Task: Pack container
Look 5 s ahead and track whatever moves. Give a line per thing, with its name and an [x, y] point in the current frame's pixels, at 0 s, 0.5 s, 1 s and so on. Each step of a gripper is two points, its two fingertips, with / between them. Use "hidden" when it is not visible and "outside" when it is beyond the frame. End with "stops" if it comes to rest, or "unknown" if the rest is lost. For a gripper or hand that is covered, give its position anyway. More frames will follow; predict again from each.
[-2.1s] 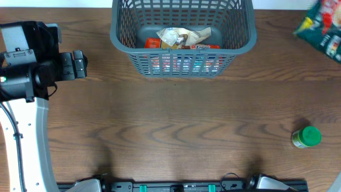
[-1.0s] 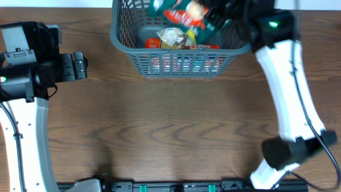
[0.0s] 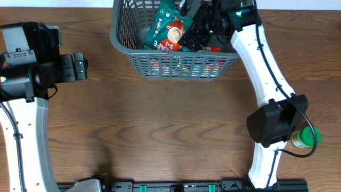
left gripper: [87, 64]/[58, 64] [73, 64]/[44, 69] [59, 64]/[31, 73] stops
right gripper: [180, 43]/[181, 12] [254, 48]/[263, 34] [316, 70]/[334, 81] [291, 120]/[318, 147] [294, 123]/[319, 156] [296, 124]/[318, 156] [297, 124]/[317, 157] [299, 125]/[315, 156] [299, 126]/[311, 154] [301, 129]/[310, 152] [303, 124]/[312, 144]

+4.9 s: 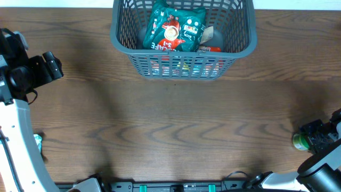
small jar with green lid: [306, 140] [320, 107] [309, 11] [235, 23] hidden [219, 41] stops
left gripper: [61, 64]/[32, 74] [61, 64]/[32, 74] [61, 65]/[33, 75] [62, 65]/[33, 75] [62, 66]/[34, 76] [63, 67]/[34, 77] [61, 82]/[34, 87] [57, 105]/[34, 102] [53, 128]/[33, 116] [61, 132]/[36, 134] [58, 144]/[33, 145]
right gripper: [301, 131]/[310, 151] [313, 99]/[324, 117] [296, 22]/[314, 10] [229, 34]/[236, 15] [207, 42]/[216, 29] [212, 31]/[219, 17] [232, 23]/[240, 13] [264, 26]/[280, 27] [296, 29]/[320, 42] [297, 30]/[320, 43] [300, 30]/[323, 42]

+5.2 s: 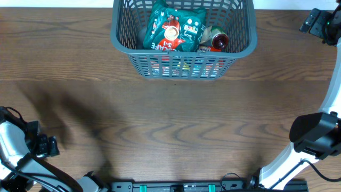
small light teal packet: [34, 147] hidden [34, 147] [35, 147] [36, 147] [36, 147] [55, 85] [81, 35] [140, 31] [154, 43] [154, 47]
left gripper: [56, 149]/[32, 149] [54, 145]/[29, 145] [52, 142]/[27, 145] [48, 142]/[27, 146] [45, 143]/[27, 148] [42, 143]/[28, 149] [59, 82]/[45, 87] [85, 33]/[72, 36] [143, 34]/[132, 29] [158, 47]/[150, 37] [136, 31]/[117, 25]
right gripper: [301, 30]/[324, 42] [301, 30]/[324, 42] [302, 29]/[324, 41] [301, 30]/[323, 42] [301, 31]/[323, 43] [300, 31]/[322, 44] [297, 37]/[320, 48] [295, 41]/[318, 52] [292, 46]/[318, 55] [291, 49]/[318, 58] [283, 29]/[309, 35]

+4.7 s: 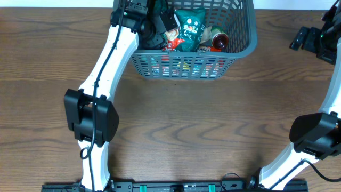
left gripper: [161, 48]/[148, 37] [119, 20]/[96, 17] [115, 56]/[80, 52] [114, 88]/[71, 82] [120, 109]/[78, 102] stops
right gripper: [291, 48]/[318, 57] [277, 17]/[304, 21] [280, 37]/[312, 41] [275, 65]/[310, 67] [253, 109]/[288, 109] [251, 114]/[287, 114] [248, 120]/[289, 118] [237, 101]/[276, 99] [236, 105]/[273, 104] stops

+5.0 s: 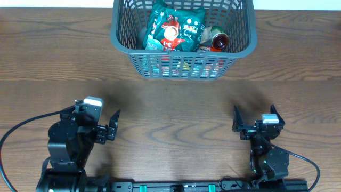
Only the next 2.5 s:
left gripper: [120, 110]/[78, 103] [124, 110]/[83, 103] [127, 111]/[89, 104] [131, 111]/[95, 104] stops

